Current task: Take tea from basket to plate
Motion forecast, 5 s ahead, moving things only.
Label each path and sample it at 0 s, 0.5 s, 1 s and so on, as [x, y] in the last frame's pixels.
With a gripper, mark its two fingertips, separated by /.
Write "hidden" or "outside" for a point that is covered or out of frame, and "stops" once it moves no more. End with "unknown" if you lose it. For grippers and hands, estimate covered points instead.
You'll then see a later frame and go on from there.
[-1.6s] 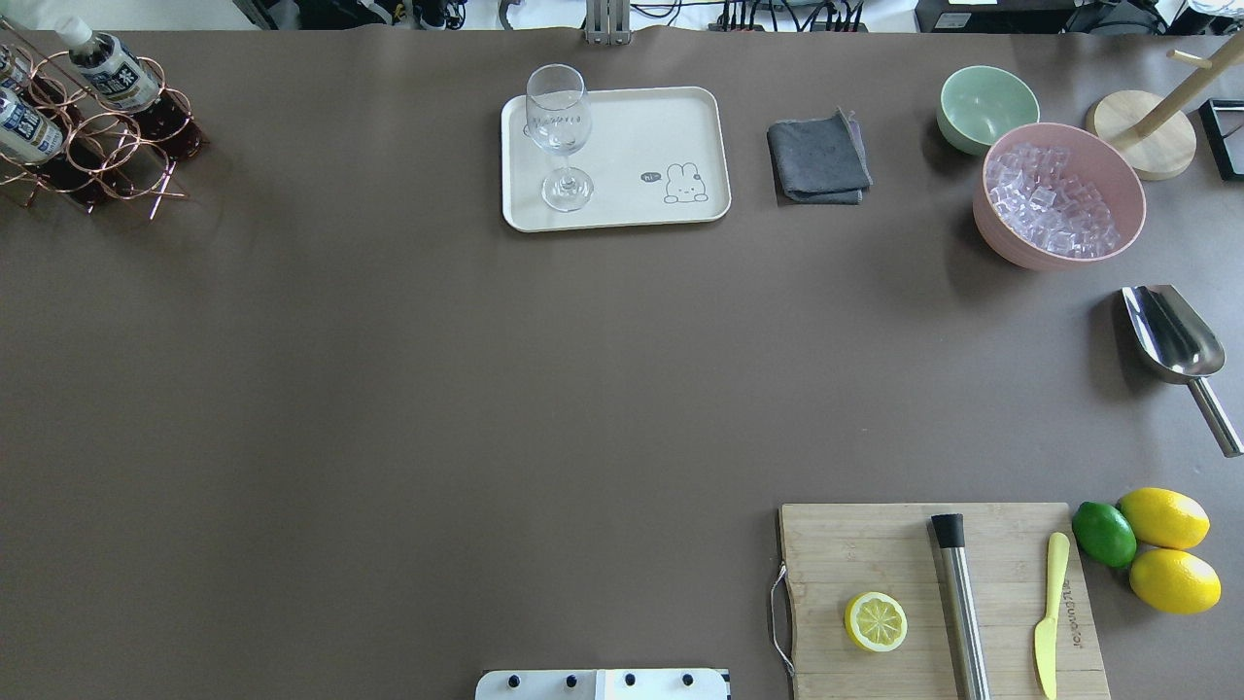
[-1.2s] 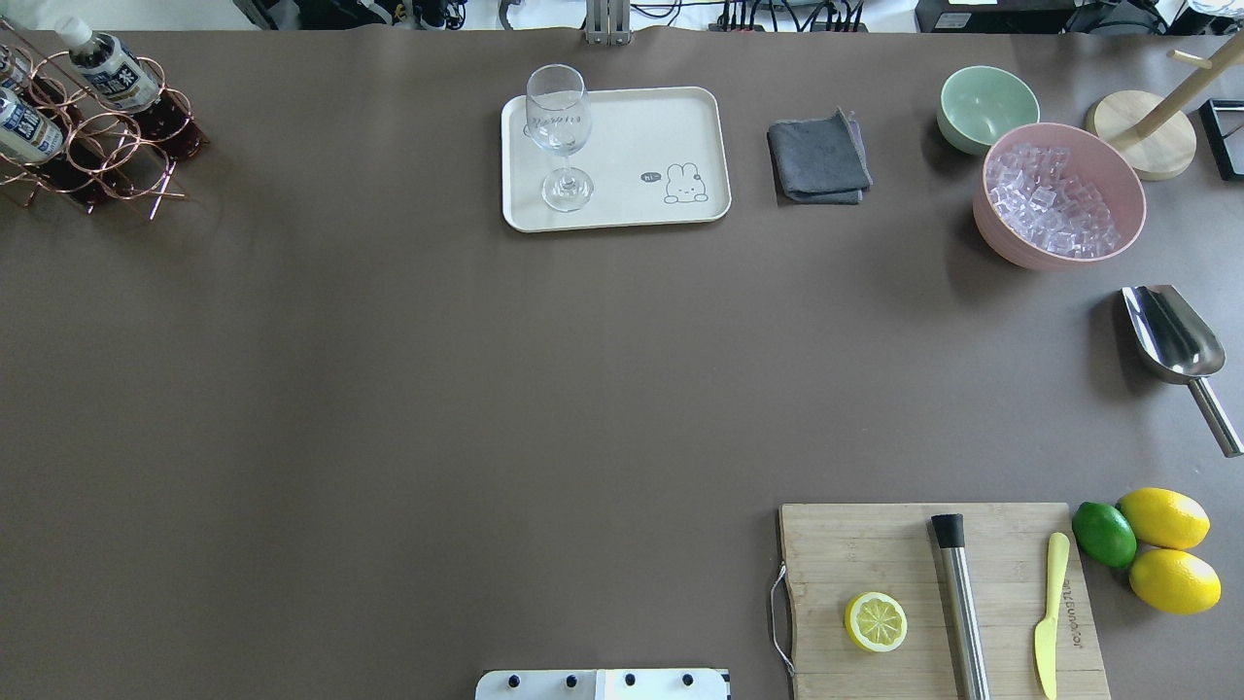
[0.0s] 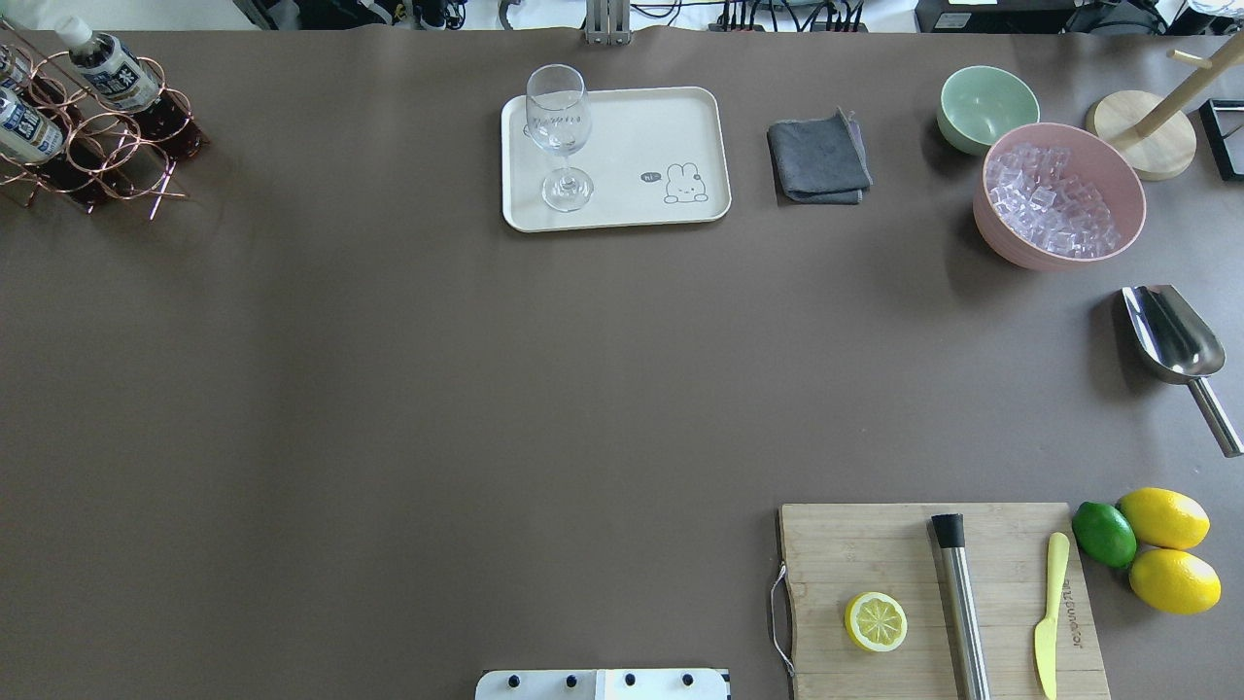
copper wire basket: [82, 128] [73, 119] [77, 121] [162, 244] [382, 308] [450, 374] [522, 379] [591, 383] stops
tea bottle with white cap: [132, 91] [119, 79] [127, 70] [260, 174] [456, 238] [532, 318] [603, 327] [673, 334] stops
tea bottle with white cap: [43, 144] [30, 137] [37, 144] [156, 253] [376, 329] [449, 399] [523, 402] [595, 405] stops
tea bottle with white cap: [23, 86] [14, 82] [12, 87] [69, 187] [292, 263] [363, 328] [434, 334] [504, 341] stops
robot's left gripper: outside outside outside outside [226, 181]/[226, 160] [399, 271]/[398, 250] [508, 303]/[506, 282] [579, 347]/[578, 327] [590, 340]/[588, 320] [580, 328]/[578, 308] [568, 330]/[567, 311]
robot's right gripper: outside outside outside outside outside outside [1220, 258]/outside [1192, 251]/outside [1157, 257]/[1199, 233] [1054, 255]/[1093, 223] [941, 271]/[977, 237]

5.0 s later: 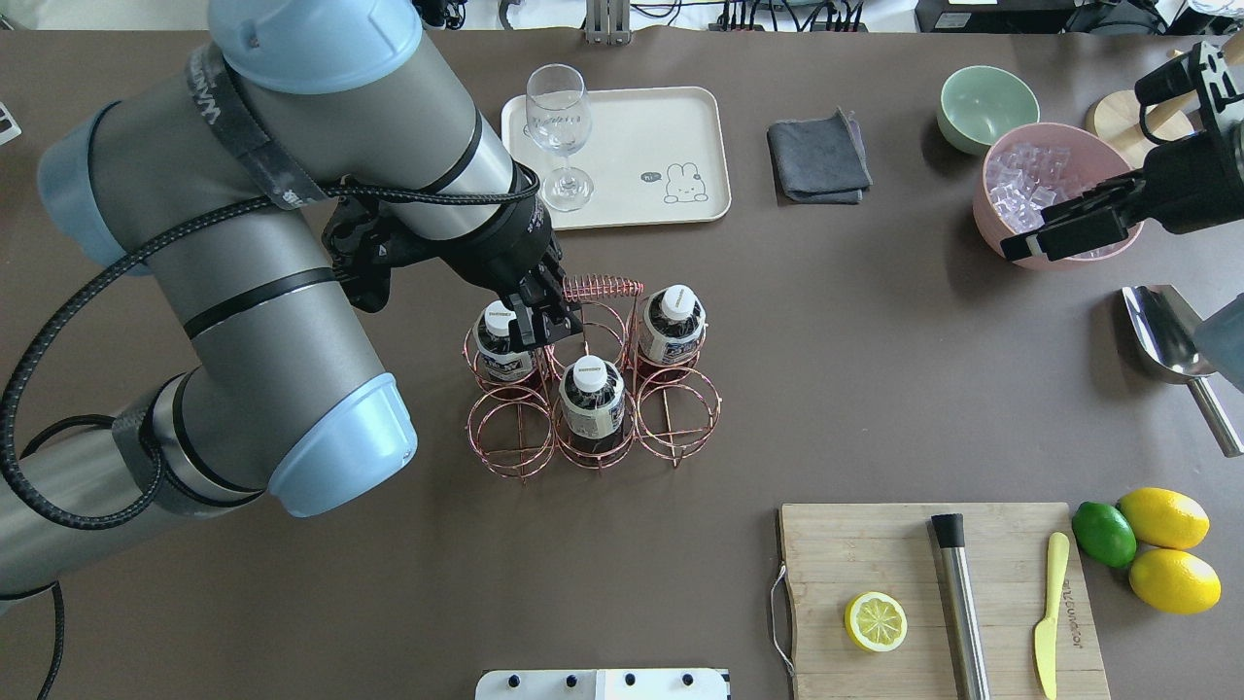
tea bottle with white cap: [671, 332] [669, 332] [669, 332] [667, 332] [667, 332] [664, 331] [660, 329] [651, 317] stops
robot's left gripper: [569, 330]/[568, 311] [562, 333]/[561, 315] [562, 338]/[561, 319] [554, 339]/[553, 320] [550, 342]/[550, 323] [545, 343]/[544, 324] [539, 345]/[538, 326] [536, 343]/[536, 328] [539, 342]/[538, 326] stops
robot's right gripper: [952, 268]/[988, 235] [828, 297]/[863, 254] [716, 334]/[757, 283] [700, 314]/[749, 259] [682, 328]/[734, 268] [663, 313]/[719, 253] [635, 304]/[694, 247] [628, 311]/[681, 261] [646, 289]/[685, 252] [640, 291]/[681, 253] [632, 288]/[667, 256]

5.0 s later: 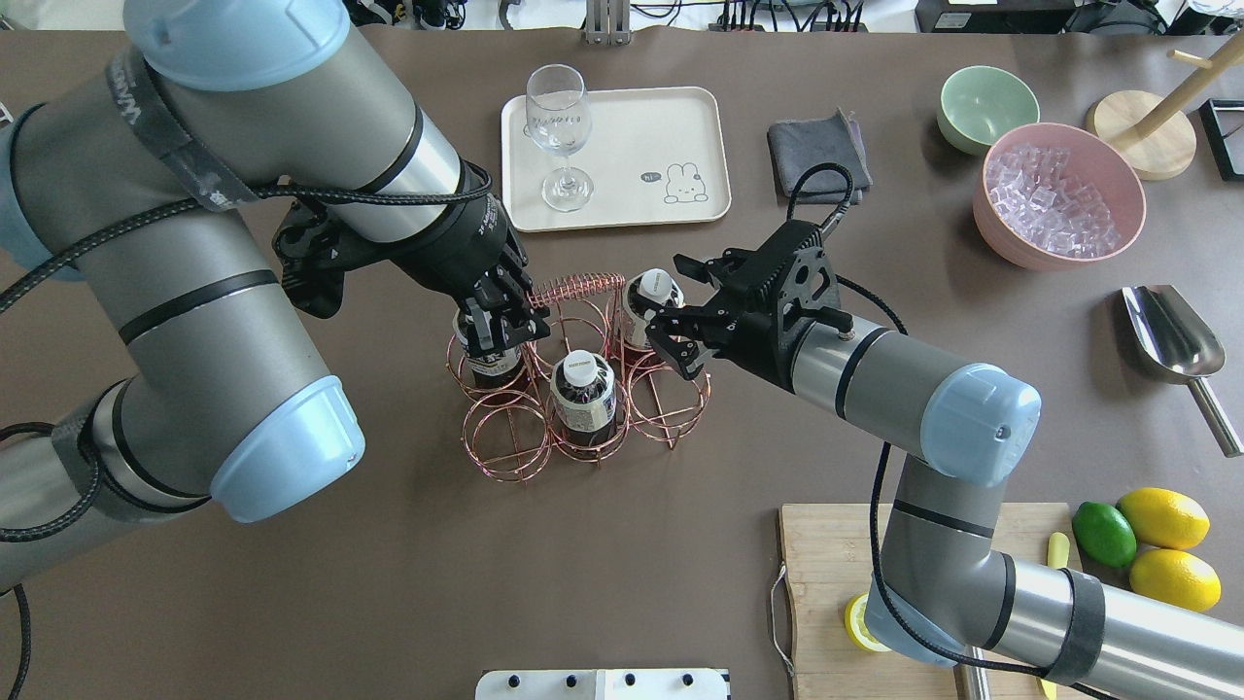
copper wire basket: [579, 379] [579, 379] [578, 378] [579, 377] [579, 377] [579, 375] [579, 372] [538, 358] [399, 318] [261, 278] [163, 255]
tea bottle with white cap: [651, 317] [651, 313] [653, 302] [659, 280] [669, 249] [701, 208] [740, 163] [759, 130] [728, 122] [698, 114] [677, 112]
tea bottle with white cap: [583, 399] [583, 399] [582, 399] [583, 399] [583, 399] [583, 396] [583, 393] [539, 379] [392, 339] [245, 300] [134, 272]
tea bottle with white cap: [492, 348] [491, 347] [489, 344] [489, 341] [490, 340] [490, 339] [490, 338] [449, 321] [311, 269] [174, 216] [77, 184]
robot's left gripper: [538, 332]/[537, 317] [538, 330]/[537, 315] [537, 328]/[535, 307] [544, 321]/[542, 299] [549, 322]/[546, 294] [551, 317]/[549, 297] [550, 316]/[548, 296] [507, 253]/[505, 233] [341, 149]/[342, 127] [169, 171]/[176, 149] outside
robot's right gripper: [632, 289]/[669, 255] [635, 280]/[657, 261] [640, 267]/[662, 247] [658, 223]/[682, 203] [682, 163]/[708, 144] [724, 119]/[750, 103] [771, 65]/[798, 53] [755, 26]/[782, 18] [719, 7]/[745, 1] [689, 17]/[715, 11] [676, 42]/[701, 36]

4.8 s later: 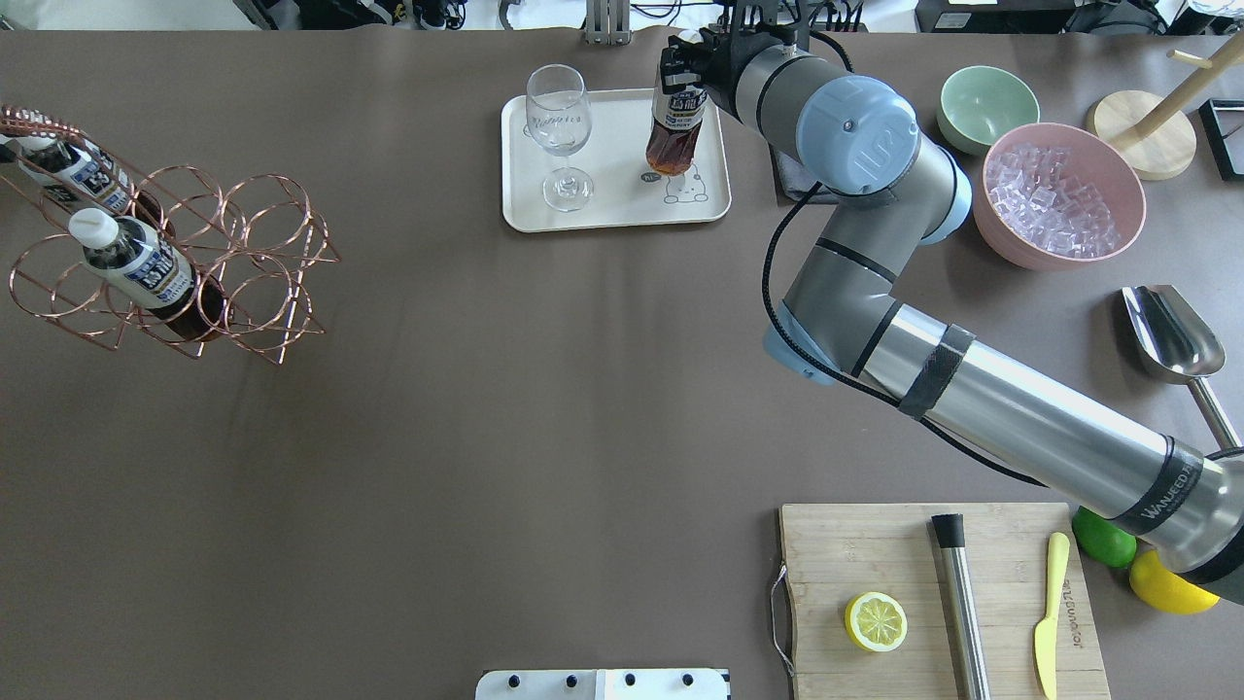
copper wire basket: [171, 253] [148, 259] [105, 229] [110, 178] [102, 175] [89, 185] [78, 194] stops
tea bottle with white cap: [150, 274] [105, 268] [51, 233] [65, 187] [58, 189] [42, 204] [27, 218] stops
tea bottle with white cap: [86, 183] [62, 186] [32, 158] [40, 118] [35, 121] [25, 137] [16, 152] stops
robot's left gripper: [41, 156]/[52, 134] outside outside outside outside outside outside outside outside outside outside
robot's right gripper: [678, 34]/[704, 27] [673, 52]/[699, 46] [671, 53]/[702, 46] [658, 62]/[731, 47] [662, 61]/[735, 46] [717, 66]/[787, 50] [794, 116]/[861, 103] [881, 162]/[947, 157] [992, 202]/[1061, 202] [1150, 257]/[1223, 259] outside

